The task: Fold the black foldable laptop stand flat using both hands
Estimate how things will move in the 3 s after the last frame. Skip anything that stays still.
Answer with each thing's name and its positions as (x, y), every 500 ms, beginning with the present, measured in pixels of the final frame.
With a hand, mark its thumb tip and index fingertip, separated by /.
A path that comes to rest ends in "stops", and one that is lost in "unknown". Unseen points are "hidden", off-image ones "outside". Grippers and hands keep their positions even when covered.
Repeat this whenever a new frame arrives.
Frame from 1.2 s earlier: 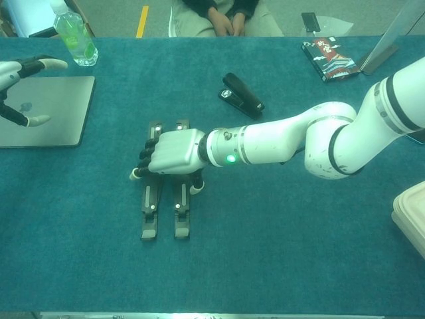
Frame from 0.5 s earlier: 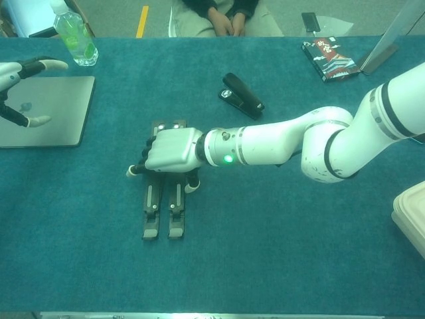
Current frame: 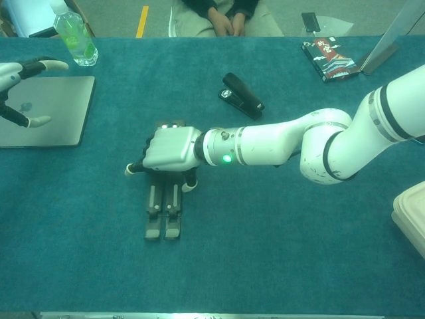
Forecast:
left robot hand: (50, 118)/(68, 67) (52, 118)/(69, 66) (54, 115)/(71, 62) (46, 106)/(60, 50) (11, 105)/(17, 42) outside outside
right robot hand: (183, 189)/(127, 173) (184, 188)/(125, 170) (184, 180)/(125, 156) (240, 124)/(196, 72) (341, 110)/(320, 42) (381, 117)/(372, 42) (412, 123)/(413, 43)

